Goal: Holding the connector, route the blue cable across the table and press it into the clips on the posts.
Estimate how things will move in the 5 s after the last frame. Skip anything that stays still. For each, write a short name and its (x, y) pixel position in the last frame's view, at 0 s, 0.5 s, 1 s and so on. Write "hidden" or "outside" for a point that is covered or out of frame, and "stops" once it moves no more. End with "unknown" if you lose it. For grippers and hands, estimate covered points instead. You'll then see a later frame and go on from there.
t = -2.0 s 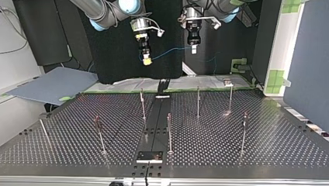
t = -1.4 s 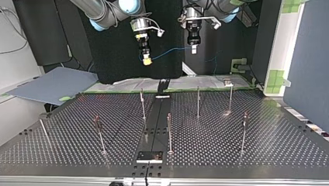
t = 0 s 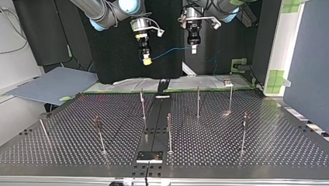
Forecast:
blue cable with connector: (184, 51) (184, 51) (184, 51) (185, 51) (186, 51) (187, 51) (189, 50) (193, 54) (198, 62) (203, 71) (210, 78)
robot's left gripper: (194, 53) (194, 53) (194, 53) (194, 53) (194, 53) (201, 53) (204, 52) (212, 56) (222, 66) (231, 77) (236, 84)
robot's right gripper: (148, 61) (148, 61) (148, 61) (148, 61) (148, 61) (151, 60) (152, 57) (160, 69) (167, 78) (172, 85) (177, 93)

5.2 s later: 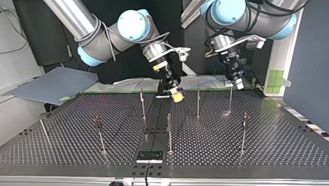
blue cable with connector: (212, 81) (220, 89) (228, 97) (232, 101) (233, 104) (234, 107) (234, 109) (234, 108) stops
robot's left gripper: (241, 89) (255, 100) (262, 112) (270, 117) (266, 124) (265, 130) (264, 132) (264, 125) (258, 114) (256, 107) (250, 106)
robot's right gripper: (179, 96) (187, 101) (191, 110) (195, 119) (196, 119) (194, 123) (193, 123) (191, 122) (191, 121) stops

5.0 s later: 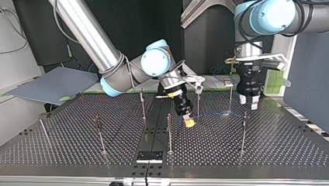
blue cable with connector: (232, 106) (232, 106) (232, 106) (232, 107) (231, 107) (230, 105) (228, 99) (226, 93) (223, 92) (220, 92) (217, 92)
robot's left gripper: (250, 106) (237, 113) (232, 121) (229, 124) (231, 125) (227, 117) (225, 106) (219, 93) (214, 89) (210, 87) (207, 91)
robot's right gripper: (190, 120) (190, 120) (190, 119) (190, 119) (187, 120) (185, 118) (181, 110) (178, 100) (176, 89) (171, 87) (168, 91)

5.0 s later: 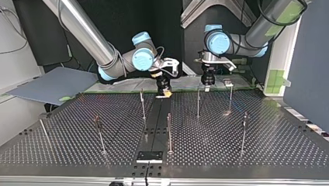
blue cable with connector: (217, 92) (215, 94) (214, 98) (216, 99) (216, 97) (215, 94) stops
robot's left gripper: (207, 91) (208, 96) (211, 106) (215, 107) (214, 101) (211, 88) (203, 87) (187, 85) (186, 87) (184, 92) (187, 96)
robot's right gripper: (168, 91) (164, 94) (160, 98) (157, 101) (157, 101) (158, 100) (158, 98) (158, 99) (157, 96) stops

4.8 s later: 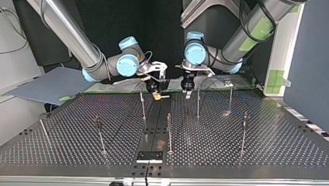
blue cable with connector: (214, 92) (213, 92) (213, 92) (213, 92) (212, 93) (210, 94) (207, 95) (204, 99) (202, 102) (200, 105) (196, 109)
robot's left gripper: (186, 95) (187, 97) (185, 99) (186, 99) (187, 102) (189, 100) (187, 101) (192, 108) (190, 112) (191, 116) (189, 125)
robot's right gripper: (158, 94) (156, 95) (156, 96) (155, 97) (154, 99) (152, 105) (148, 107) (143, 111) (140, 113) (137, 116) (135, 120)

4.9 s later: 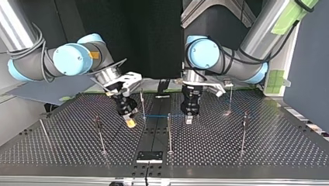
blue cable with connector: (197, 108) (194, 112) (192, 114) (191, 113) (191, 112) (189, 113) (188, 113) stops
robot's left gripper: (189, 123) (187, 132) (188, 136) (187, 131) (184, 117) (178, 104) (161, 106) (152, 108) (153, 119) (151, 126) (149, 133)
robot's right gripper: (135, 120) (129, 125) (124, 131) (124, 130) (124, 127) (118, 129) (115, 127) stops

